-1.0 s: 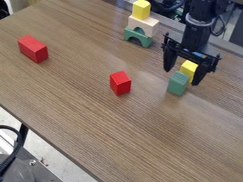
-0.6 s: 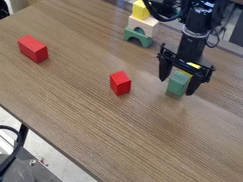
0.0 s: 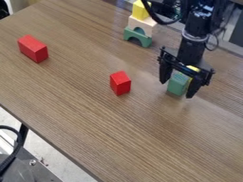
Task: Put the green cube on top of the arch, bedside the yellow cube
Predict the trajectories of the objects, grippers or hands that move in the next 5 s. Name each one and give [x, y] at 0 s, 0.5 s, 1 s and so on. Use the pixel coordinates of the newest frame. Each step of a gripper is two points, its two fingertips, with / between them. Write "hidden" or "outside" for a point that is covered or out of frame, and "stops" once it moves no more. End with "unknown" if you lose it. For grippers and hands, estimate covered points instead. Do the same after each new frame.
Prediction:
green cube: [178, 83] [184, 81] [202, 63] [234, 43] [229, 28] [214, 16] [198, 7] [182, 7] [169, 9] [158, 10] [156, 10]
yellow cube: [189, 71] [192, 70] [194, 68] stops
black robot gripper: [162, 84]/[188, 98] [172, 80]/[193, 91] [192, 63]/[212, 71] [224, 46]/[237, 48] [221, 34]/[233, 31] [207, 22]/[221, 16] [192, 13]/[205, 4] [177, 13]/[188, 3] [166, 16]/[175, 6] [155, 17]/[164, 6] [153, 17]/[161, 5]

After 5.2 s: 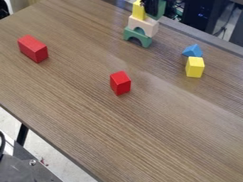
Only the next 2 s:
green cube: [155, 9] [155, 8] [154, 9] [153, 11] [153, 15]
black robot gripper: [153, 16]/[161, 5] [152, 15]/[160, 4] [151, 16]/[159, 5] [149, 18]/[160, 5] [146, 21]/[161, 5]

